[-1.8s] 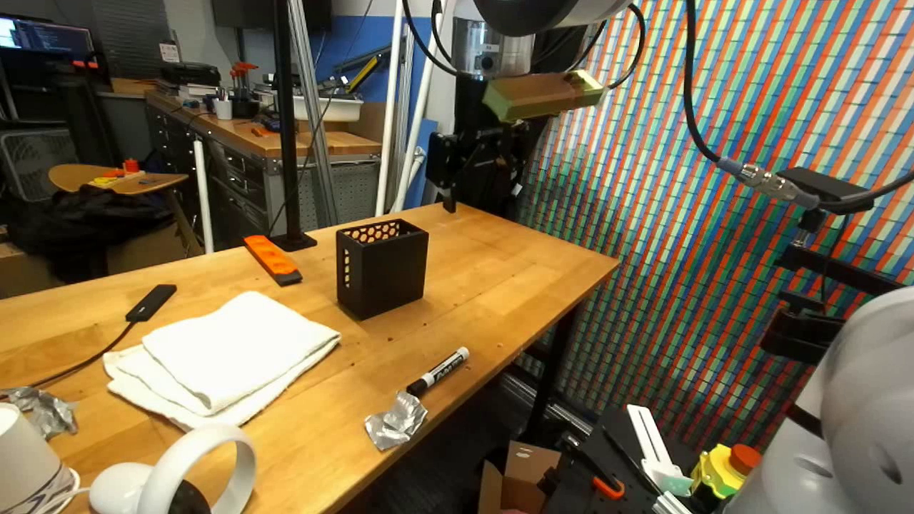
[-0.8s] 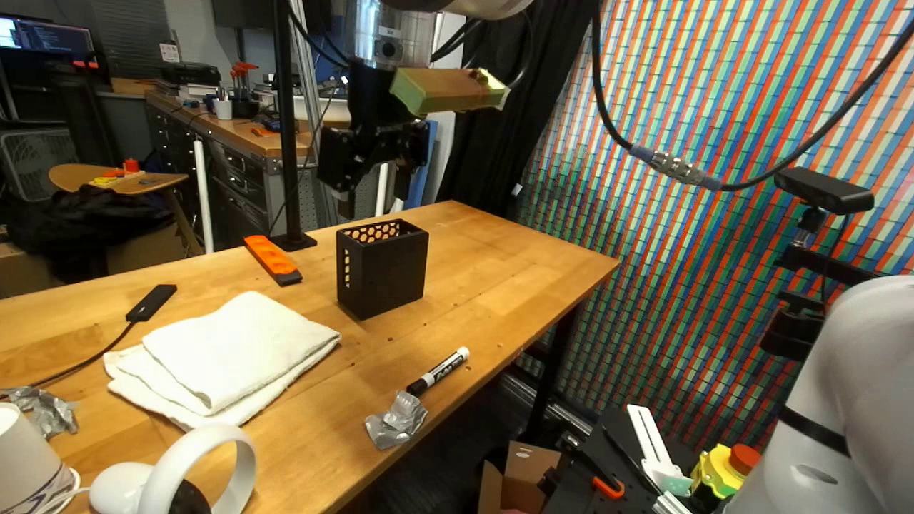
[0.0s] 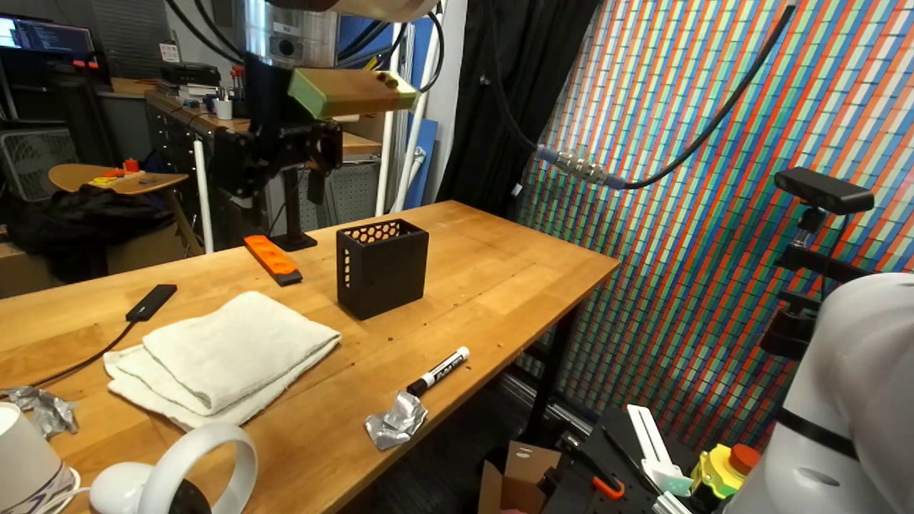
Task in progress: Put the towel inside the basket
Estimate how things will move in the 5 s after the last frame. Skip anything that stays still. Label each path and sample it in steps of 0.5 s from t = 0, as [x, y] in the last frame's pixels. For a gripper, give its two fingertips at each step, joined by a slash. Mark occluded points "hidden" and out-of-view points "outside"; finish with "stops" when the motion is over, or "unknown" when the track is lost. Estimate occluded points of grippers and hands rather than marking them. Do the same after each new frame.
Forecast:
white towel: [223, 358] [223, 358] [223, 359] [227, 359] [238, 346] [260, 322] [293, 273] [332, 203] [374, 203] [387, 222] [386, 228]
gripper: [314, 201]/[257, 222] [249, 251]/[186, 281] [237, 310]/[184, 348] [247, 332]/[205, 369] [241, 333]/[223, 346] [253, 302]/[248, 304] [286, 250]/[281, 252] [337, 172]/[331, 173] [376, 175]/[371, 176] [401, 200]/[397, 202] [402, 208]/[399, 209]

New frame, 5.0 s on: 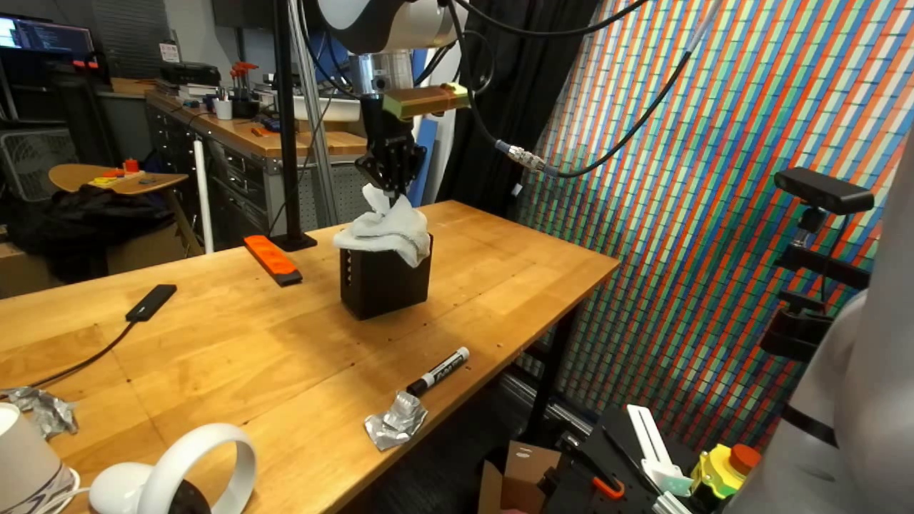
white towel: [386, 228] [384, 235] [384, 238] [382, 240] [381, 243] [380, 247] [371, 237] [357, 221] [354, 229] stops
black perforated basket: [386, 270] [386, 270] [386, 270] [386, 271] [386, 274] [386, 277] [373, 266] [353, 247] [356, 253] stops
gripper: [402, 208]/[399, 209] [405, 218]/[401, 219] [408, 228]/[404, 230] [406, 236]/[402, 237] [402, 243]/[398, 244] [401, 266]/[396, 267] [391, 272]/[386, 273] [381, 241]/[359, 244] [390, 216]/[345, 221] [389, 204]/[345, 209] [387, 168]/[344, 171]

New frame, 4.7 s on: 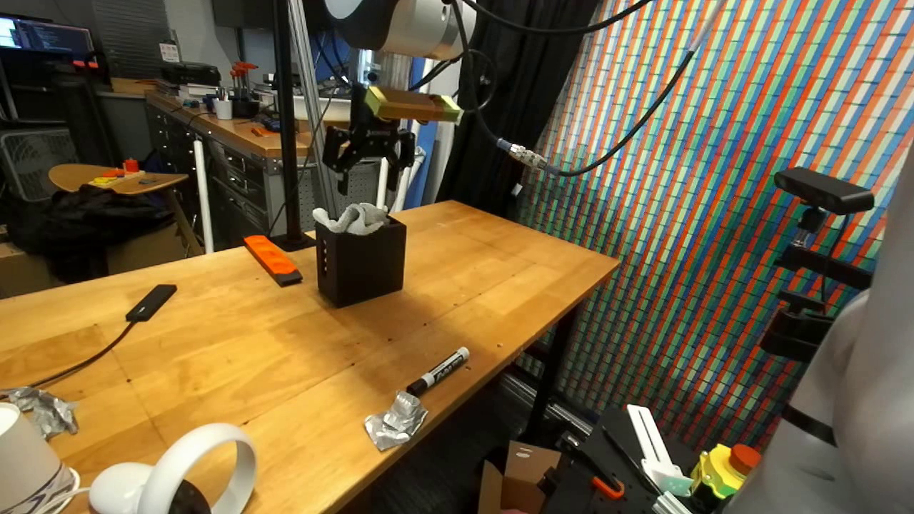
white towel: [354, 234] [354, 234] [354, 234] [354, 234] [354, 235] [355, 237] [357, 240] [359, 245] [358, 252] stops
gripper: [390, 190]/[346, 194] [379, 168]/[344, 171] [364, 185]/[356, 186] [350, 203]/[349, 203] [347, 227]/[346, 227] [340, 224]/[340, 224] [351, 220]/[350, 220] [354, 224]/[353, 224] [352, 245]/[351, 246] [351, 257]/[350, 257] [356, 249]/[355, 249]

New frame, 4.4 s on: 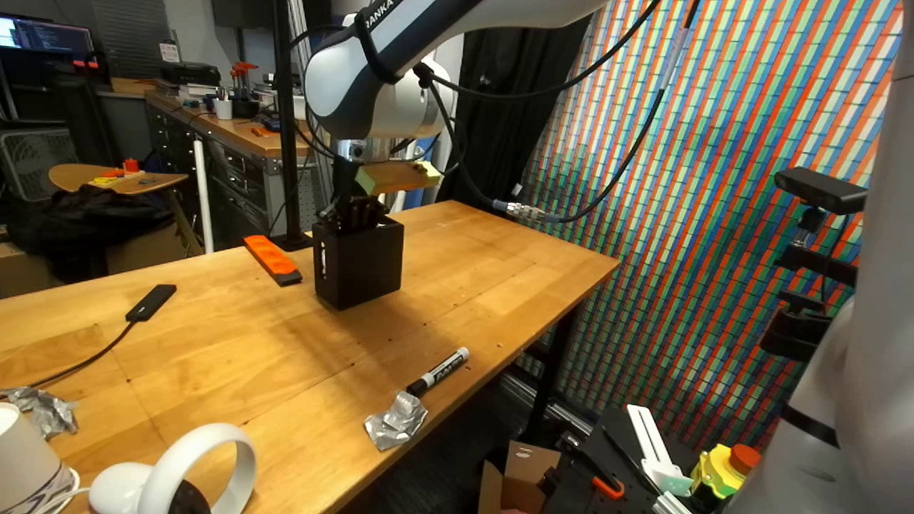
gripper: [351, 257]/[350, 257] [355, 252]/[354, 252] [359, 229]/[358, 230] [370, 206]/[369, 206] [379, 209]/[378, 209] [367, 190]/[366, 191] [375, 208]/[374, 208] [370, 223]/[369, 223] [378, 250]/[377, 251] [377, 259]/[376, 259] [387, 245]/[386, 246]

